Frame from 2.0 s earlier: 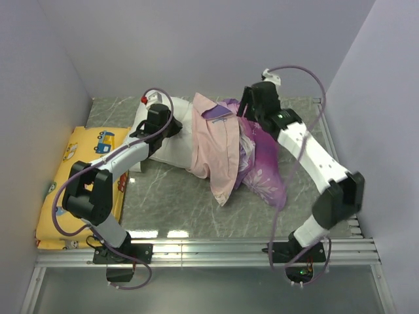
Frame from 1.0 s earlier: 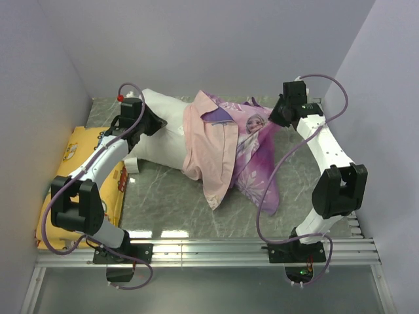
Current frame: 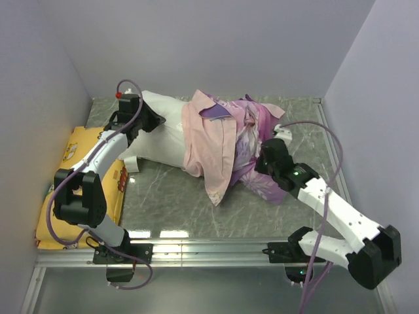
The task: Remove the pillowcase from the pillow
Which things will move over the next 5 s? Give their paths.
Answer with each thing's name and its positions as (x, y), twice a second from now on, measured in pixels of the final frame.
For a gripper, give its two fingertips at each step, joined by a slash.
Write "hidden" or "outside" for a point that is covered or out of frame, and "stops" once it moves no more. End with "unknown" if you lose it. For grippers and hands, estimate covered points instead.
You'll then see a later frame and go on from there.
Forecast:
white pillow: (191, 136) (187, 133) (190, 133) (191, 133) (192, 131) (189, 132) (190, 133) (193, 138) (199, 150) stops
pink and purple pillowcase: (232, 143) (231, 139) (231, 139) (234, 141) (236, 140) (240, 144) (241, 146) (243, 151) (247, 163) (244, 162) (239, 157)
robot's left gripper: (163, 119)/(163, 119) (161, 111)/(161, 111) (169, 112)/(169, 112) (171, 113)/(172, 113) (163, 120)/(178, 114) (153, 148)/(167, 139) (165, 145)/(178, 135) (181, 139)/(181, 139) (184, 132)/(184, 132) (182, 126)/(182, 126) (182, 124)/(182, 124)
robot's right gripper: (259, 162)/(259, 162) (281, 151)/(286, 154) (234, 159)/(252, 158) (232, 165)/(232, 165) (230, 152)/(230, 152) (232, 145)/(232, 145) (234, 146)/(234, 146) (234, 147)/(234, 147) (244, 136)/(244, 136) (228, 132)/(228, 132) (223, 125)/(240, 124)

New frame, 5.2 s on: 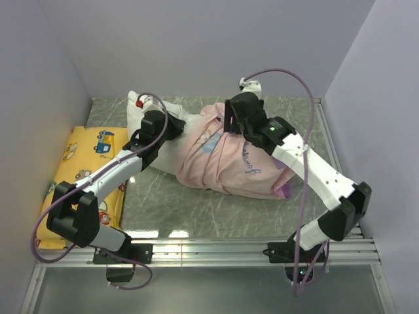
white pillow: (202, 148) (202, 148) (202, 148) (200, 145) (194, 140) (191, 137) (191, 134) (191, 131) (193, 129) (194, 127) (197, 124)
pink and purple pillowcase: (238, 155) (239, 154) (239, 153) (237, 150) (234, 143) (229, 138) (229, 135) (230, 131) (242, 133) stops
robot's left gripper: (184, 123)/(184, 123) (185, 122)/(185, 122) (186, 121)/(186, 121) (185, 120)/(185, 120) (165, 110)/(165, 110) (164, 109)/(164, 109) (165, 108)/(165, 108) (163, 105)/(163, 105) (166, 102)/(169, 99) (159, 107)/(174, 98) (175, 148)/(189, 137)
robot's right gripper: (228, 122)/(247, 121) (234, 134)/(254, 133) (231, 142)/(248, 141) (238, 140)/(240, 140) (276, 139)/(276, 139) (250, 146)/(268, 148) (222, 163)/(242, 161) (263, 156)/(263, 156) (283, 147)/(283, 147) (265, 150)/(265, 150) (258, 152)/(263, 152)

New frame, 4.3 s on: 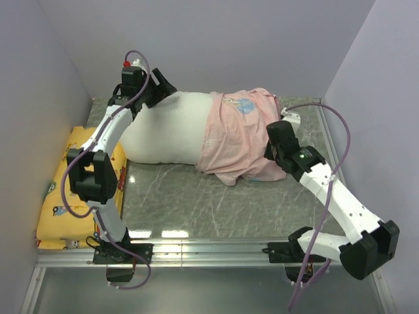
white pillow: (193, 128) (196, 126) (198, 121) (198, 120) (197, 120) (186, 125) (187, 131) (195, 144) (202, 149) (201, 139) (199, 127)
pink and purple pillowcase: (242, 136) (241, 137) (242, 133) (243, 132) (247, 127) (258, 141) (268, 149) (268, 161) (273, 152) (271, 154) (268, 157)
robot's left gripper: (163, 98)/(176, 90) (169, 142)/(185, 132) (185, 135)/(185, 135) (184, 133)/(184, 133) (180, 126)/(180, 126) (160, 102)/(160, 102) (174, 114)/(186, 107) (180, 152)/(199, 144) (205, 176)/(224, 168) (190, 138)/(208, 129) (175, 131)/(194, 120)
robot's right gripper: (271, 149)/(271, 149) (261, 152)/(261, 152) (246, 152)/(265, 153) (226, 164)/(245, 163) (257, 155)/(257, 155) (300, 134)/(300, 134) (294, 139)/(294, 139) (283, 156)/(283, 156) (280, 158)/(280, 158) (260, 162)/(260, 162) (252, 166)/(252, 166)

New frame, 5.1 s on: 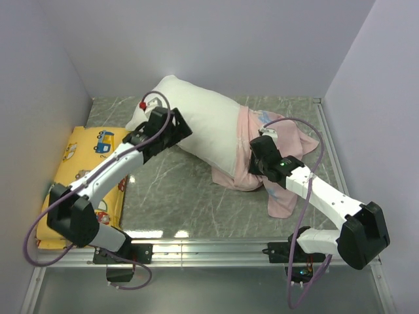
white pillow: (198, 126) (198, 126) (198, 126) (196, 125) (188, 122) (177, 119) (169, 114) (177, 109) (190, 109) (202, 121) (203, 127)
pink and purple pillowcase: (268, 157) (268, 157) (267, 156) (266, 156) (263, 158) (258, 162) (264, 161) (274, 159) (277, 160) (278, 163) (277, 164)
robot's left gripper: (172, 141)/(191, 130) (210, 158)/(226, 149) (220, 150)/(220, 150) (218, 150)/(218, 150) (200, 138)/(200, 138) (188, 126)/(188, 126) (164, 99)/(164, 99) (193, 99)/(193, 99) (214, 96)/(214, 96) (222, 138)/(235, 133) (168, 147)/(188, 142)
robot's right gripper: (252, 166)/(252, 166) (253, 167)/(253, 167) (245, 156)/(262, 157) (235, 164)/(251, 163) (263, 152)/(263, 152) (268, 152)/(268, 152) (288, 162)/(288, 162) (303, 116)/(303, 116) (236, 183)/(236, 183) (228, 168)/(245, 169) (241, 159)/(263, 160)

